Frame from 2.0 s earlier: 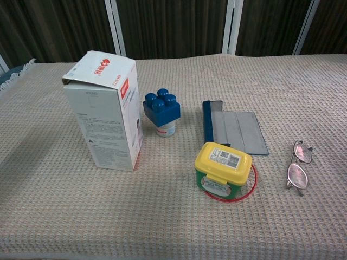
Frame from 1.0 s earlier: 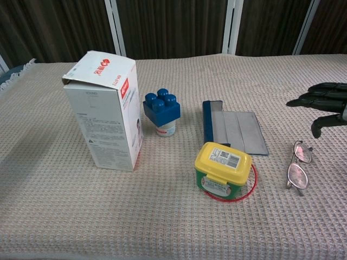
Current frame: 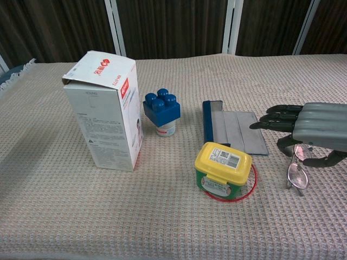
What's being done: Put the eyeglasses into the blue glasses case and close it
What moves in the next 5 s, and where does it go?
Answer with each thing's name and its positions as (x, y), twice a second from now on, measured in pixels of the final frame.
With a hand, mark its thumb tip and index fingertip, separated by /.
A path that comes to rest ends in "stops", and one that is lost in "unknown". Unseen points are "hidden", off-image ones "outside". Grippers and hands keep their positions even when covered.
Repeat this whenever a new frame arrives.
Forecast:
metal-framed eyeglasses: (299, 167) (302, 166) (291, 140) (260, 116) (244, 122) (229, 126) (219, 128) stops
silver five-fingered robot hand: (304, 162)/(291, 155) (303, 162)/(300, 160) (297, 136)/(295, 133) (267, 114)/(266, 110) (250, 120)/(249, 117) (233, 124)/(229, 120) (225, 125)/(209, 116) (252, 116)/(223, 96) (287, 130)/(265, 113) (274, 142)/(256, 126) (267, 142)/(251, 130)

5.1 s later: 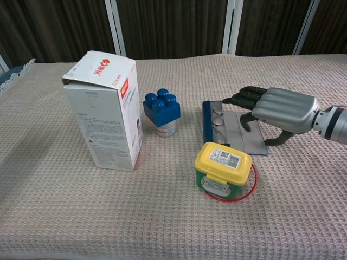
metal-framed eyeglasses: (219, 127) (208, 124) (207, 123) (212, 124) (235, 131) (262, 143) hidden hidden hidden hidden hidden
blue glasses case: (233, 129) (221, 126) (217, 125) (223, 125) (246, 134) (271, 145) (270, 141) (265, 135) stops
silver five-fingered robot hand: (265, 142)/(249, 131) (253, 136)/(243, 129) (243, 127)/(236, 121) (249, 131)/(242, 126) (273, 144)/(267, 138) (295, 155)/(293, 150) (285, 145)/(285, 139) (269, 132)/(268, 127) (258, 121)/(253, 116) (258, 111)/(242, 107) (282, 133)/(251, 110)

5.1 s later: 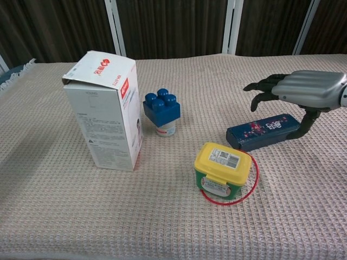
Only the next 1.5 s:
silver five-fingered robot hand: (287, 137)/(253, 110) (277, 141)/(251, 121) (275, 136)/(251, 115) (288, 132)/(247, 89)

